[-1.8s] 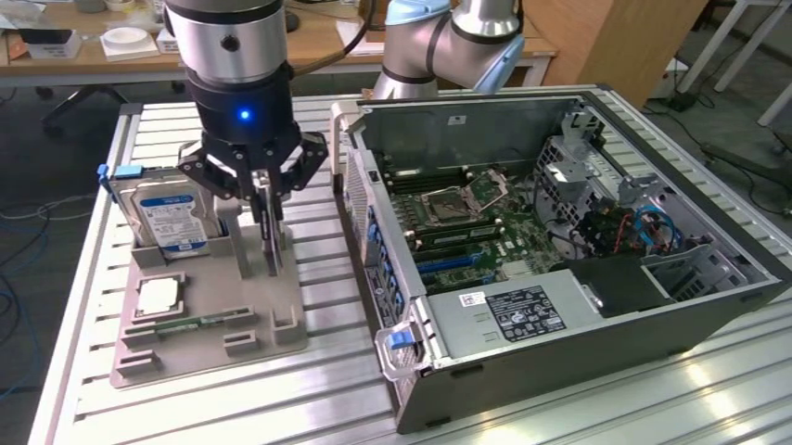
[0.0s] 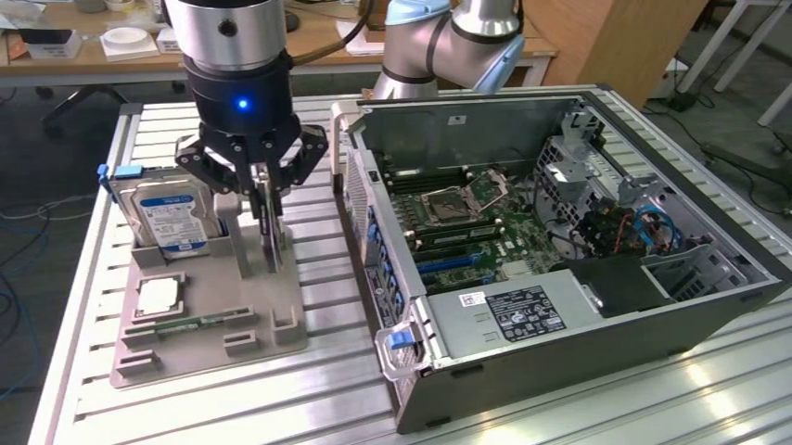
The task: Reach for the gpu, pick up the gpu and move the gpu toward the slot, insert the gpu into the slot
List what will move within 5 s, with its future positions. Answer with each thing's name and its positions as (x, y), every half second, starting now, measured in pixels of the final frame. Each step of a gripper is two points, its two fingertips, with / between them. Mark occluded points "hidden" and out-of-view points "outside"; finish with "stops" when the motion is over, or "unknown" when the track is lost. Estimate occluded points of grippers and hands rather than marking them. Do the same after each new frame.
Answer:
graphics card: (267, 216) (267, 213) (267, 210) (266, 206) (266, 203) (265, 200) (265, 196) (264, 192) (264, 189) stops
black two-finger gripper: (257, 218)/(277, 214) (257, 215)/(277, 211) (256, 212)/(276, 208) (255, 209)/(276, 205) (255, 206)/(276, 202) (254, 202)/(275, 198) (254, 199)/(275, 195) (253, 195)/(274, 191) (252, 192)/(273, 188) stops

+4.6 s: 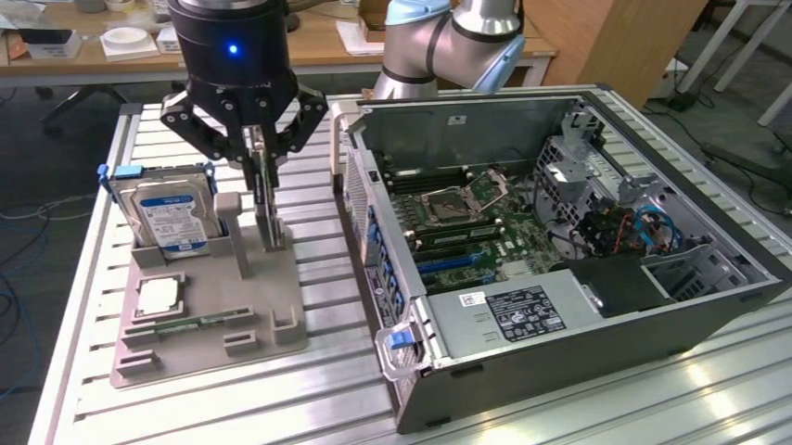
graphics card: (264, 187) (263, 185) (263, 183) (262, 181) (262, 179) (261, 176) (261, 173) (260, 170) (260, 167) (260, 164) (259, 159)
black two-finger gripper: (251, 189)/(273, 185) (251, 188)/(273, 184) (251, 186)/(273, 183) (251, 184)/(273, 182) (250, 182)/(272, 180) (249, 180)/(271, 177) (249, 178)/(271, 174) (248, 175)/(271, 172) (248, 172)/(271, 170) (247, 170)/(271, 166) (246, 167)/(270, 163)

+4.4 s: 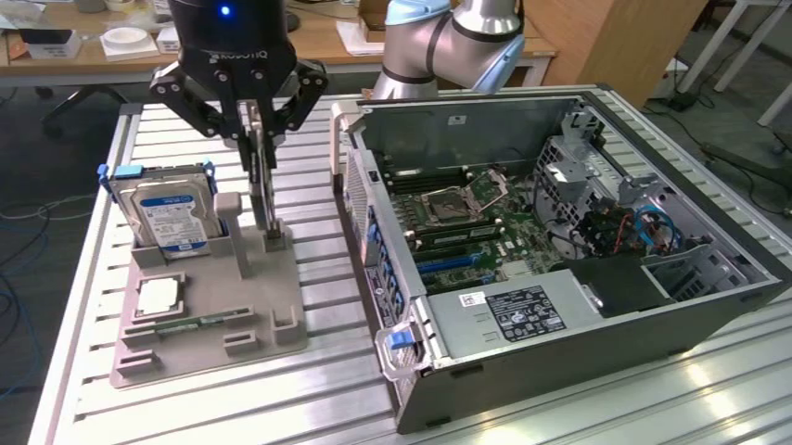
graphics card: (260, 164) (259, 160) (259, 159) (259, 158) (260, 158) (264, 158) (267, 158) (270, 157) (273, 157) (276, 157) (280, 156)
black two-finger gripper: (247, 171)/(271, 167) (246, 167)/(270, 164) (246, 166)/(270, 163) (247, 166)/(270, 162) (249, 165)/(272, 162) (252, 165)/(275, 162) (255, 164)/(278, 162) (258, 164)/(281, 161) (261, 164)/(284, 161) (265, 163)/(287, 161) (269, 163)/(291, 160)

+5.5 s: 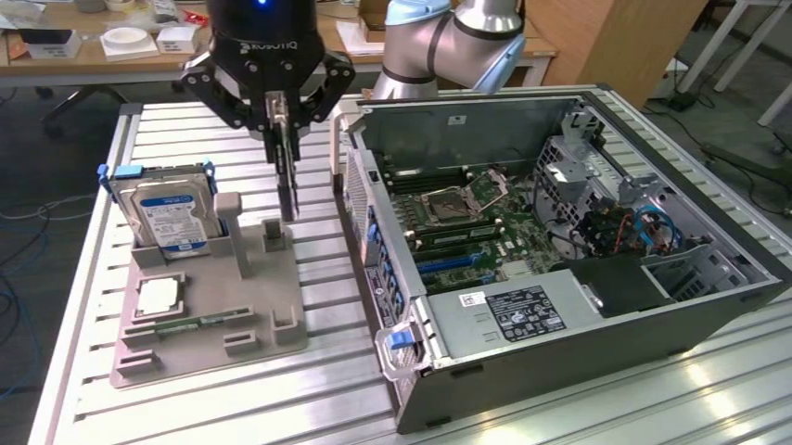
graphics card: (285, 156) (286, 155) (288, 155) (291, 155) (294, 154) (298, 154) (301, 153) (305, 153) (309, 152) (312, 152) (316, 152)
black two-finger gripper: (272, 162)/(295, 159) (274, 162)/(296, 159) (276, 162)/(298, 159) (278, 161)/(301, 159) (282, 161)/(304, 158) (286, 160)/(308, 158) (289, 159)/(311, 158) (292, 159)/(314, 157) (295, 159)/(317, 156) (298, 158)/(321, 156) (302, 158)/(324, 156)

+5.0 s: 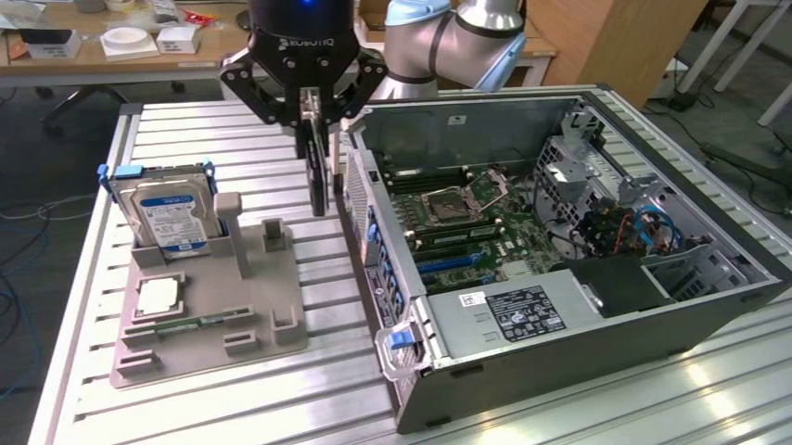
graphics card: (316, 152) (319, 151) (322, 151) (326, 150) (331, 150) (335, 150) (339, 150) (344, 149) (349, 149) (354, 148) (359, 148)
black two-finger gripper: (302, 158)/(324, 156) (305, 158)/(327, 156) (308, 158)/(331, 156) (312, 157)/(335, 155) (316, 157)/(339, 155) (320, 156)/(343, 155) (324, 156)/(346, 155) (330, 155)/(351, 154) (335, 155)/(356, 154) (340, 155)/(361, 153) (345, 154)/(366, 153)

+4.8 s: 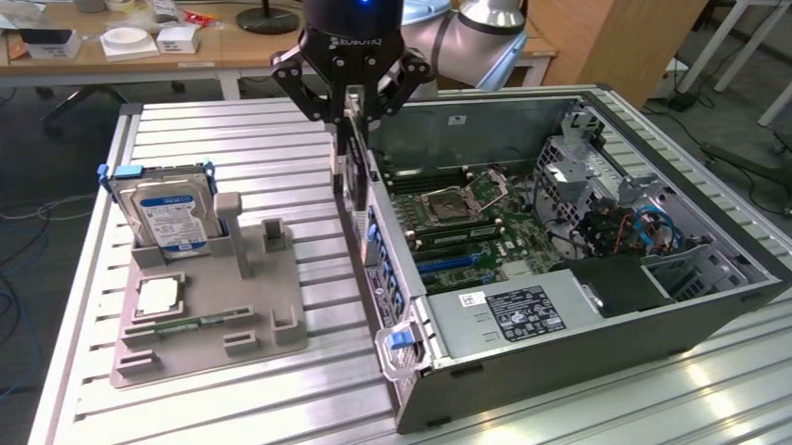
graphics card: (356, 148) (362, 148) (367, 148) (372, 147) (376, 147) (380, 146) (383, 146) (388, 146) (391, 145) stops
black two-finger gripper: (343, 155)/(364, 153) (347, 154)/(368, 152) (352, 153)/(373, 152) (358, 153)/(379, 151) (361, 153)/(382, 150) (365, 152)/(386, 150) (368, 152)/(389, 150) (371, 152)/(392, 150) (375, 151)/(396, 150) stops

